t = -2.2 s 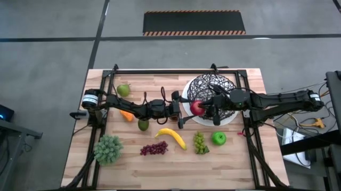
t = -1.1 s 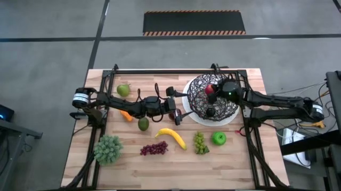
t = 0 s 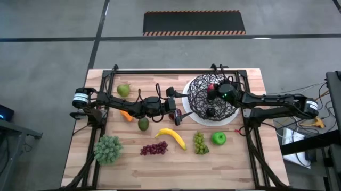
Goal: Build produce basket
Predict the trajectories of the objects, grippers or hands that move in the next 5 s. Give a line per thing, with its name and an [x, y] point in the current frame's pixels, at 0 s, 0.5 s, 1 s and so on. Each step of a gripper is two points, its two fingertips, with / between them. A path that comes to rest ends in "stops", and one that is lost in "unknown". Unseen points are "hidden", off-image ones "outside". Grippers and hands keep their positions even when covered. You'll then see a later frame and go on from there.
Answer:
green avocado: [143, 124] [143, 124] [143, 124] [143, 124] [143, 124] hidden hidden hidden hidden [194, 106] [203, 99]
robot's left gripper: [190, 96]/[193, 111] [189, 99]/[192, 114] [186, 104]/[188, 118] [179, 107]/[182, 121] [137, 116]/[148, 124] [139, 120]/[150, 126] [139, 121]/[149, 126] [145, 120]/[153, 125] [172, 107]/[176, 117] [191, 100]/[194, 111] [201, 94]/[205, 104]
robot's right gripper: [213, 83]/[214, 83] [212, 82]/[216, 81] [210, 85]/[213, 83] [207, 98]/[209, 94] [207, 101]/[208, 97] [207, 101]/[208, 97] [207, 101]/[208, 98] [209, 102]/[209, 98] [213, 106]/[213, 101] [222, 107]/[222, 102] [223, 110]/[223, 105]

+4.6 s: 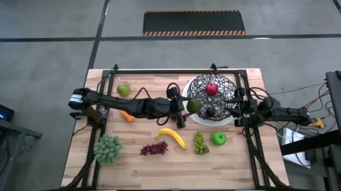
green avocado: [194, 106] [205, 98] [202, 88] [201, 89] [202, 90] [202, 91] [202, 94] [206, 97] [209, 100] stops
robot's left gripper: [192, 99]/[195, 110] [203, 92]/[206, 102] [199, 84]/[204, 91] [198, 86]/[203, 93] [199, 88]/[204, 95] [199, 88]/[204, 95] [199, 87]/[204, 96] [199, 87]/[205, 97] [204, 99]/[206, 113] [197, 114]/[196, 130] [191, 110]/[191, 126]
robot's right gripper: [222, 108]/[222, 103] [223, 110]/[223, 105] [224, 110]/[224, 105] [224, 110]/[223, 105] [224, 110]/[223, 105] [224, 110]/[223, 105] [224, 110]/[223, 105] [224, 110]/[223, 105] [224, 110]/[224, 105] [225, 117]/[222, 113] [223, 131]/[219, 127]

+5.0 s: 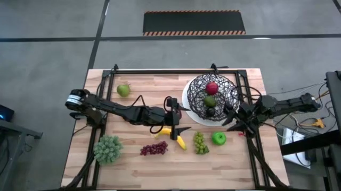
green apple: [218, 138] [218, 138] [218, 138] [218, 138] [218, 138] [217, 138] [216, 139] [211, 132] stops
robot's left gripper: [191, 110]/[191, 126] [188, 108]/[188, 124] [187, 109]/[188, 124] [187, 109]/[188, 124] [187, 109]/[188, 124] [187, 108]/[188, 124] [187, 108]/[188, 124] [187, 108]/[188, 124] [185, 116]/[184, 131] [192, 132]/[191, 147] [204, 135]/[204, 147]
robot's right gripper: [223, 131]/[219, 127] [220, 143]/[219, 139] [224, 146]/[225, 142] [225, 140]/[228, 135] [222, 141]/[225, 136] [220, 143]/[222, 138] [217, 143]/[220, 139] [219, 141]/[219, 141] [222, 144]/[222, 144] [223, 141]/[223, 141] [221, 135]/[221, 135]

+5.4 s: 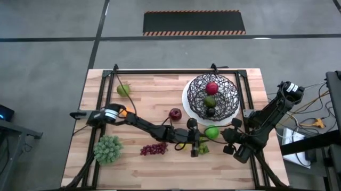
robot's left gripper: [209, 138]/[209, 140] [211, 133]/[211, 133] [210, 133]/[210, 133] [210, 134]/[210, 134] [209, 134]/[209, 134] [206, 133]/[206, 133] [205, 132]/[205, 132] [199, 128]/[199, 128] [193, 126]/[193, 126] stops
robot's right gripper: [221, 135]/[221, 135] [217, 132]/[217, 132] [215, 133]/[215, 133] [212, 139]/[212, 139] [212, 144]/[212, 144] [212, 144]/[213, 142] [210, 138]/[212, 132] [211, 134]/[212, 130] [210, 133]/[211, 129] [208, 134]/[210, 131] [208, 132]/[208, 132]

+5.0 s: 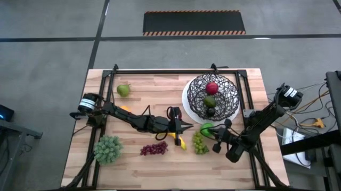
green apple: [207, 130] [207, 129] [206, 126] [202, 102] [203, 92] stops
robot's left gripper: [194, 125]/[194, 125] [193, 124]/[193, 124] [182, 116]/[182, 116] [168, 107]/[168, 107] [167, 106]/[167, 106] [167, 106]/[167, 106] [167, 106]/[167, 106] [167, 106]/[167, 106] [167, 109]/[167, 109] [169, 125]/[169, 125] [167, 130]/[167, 134]
robot's right gripper: [208, 132]/[208, 132] [208, 134]/[208, 134] [208, 126]/[208, 126] [203, 95]/[203, 95] [204, 87]/[204, 87] [200, 89]/[200, 89] [200, 89]/[200, 89] [200, 88]/[203, 86] [202, 98]/[204, 94] [202, 118]/[202, 113] [203, 122]/[203, 117]

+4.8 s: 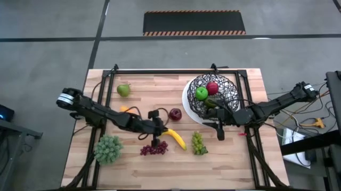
yellow banana: [173, 136] [173, 136] [173, 136] [175, 136] [178, 137] [188, 132] [188, 126] [187, 123] [188, 121] [194, 110] [200, 100]
robot's left gripper: [168, 130]/[168, 130] [169, 127]/[169, 135] [169, 127]/[169, 136] [169, 130]/[169, 133] [173, 129]/[172, 134] [181, 123]/[181, 128] [181, 116]/[182, 121] [181, 114]/[182, 120] [181, 114]/[182, 119] [181, 111]/[182, 122] [175, 103]/[177, 114]
robot's right gripper: [203, 122]/[203, 117] [203, 123]/[203, 118] [203, 123]/[203, 118] [203, 123]/[203, 118] [203, 125]/[203, 118] [198, 131]/[197, 121] [192, 131]/[192, 121] [188, 125]/[189, 116] [187, 122]/[188, 117] [186, 118]/[187, 114] [197, 103]/[199, 99]

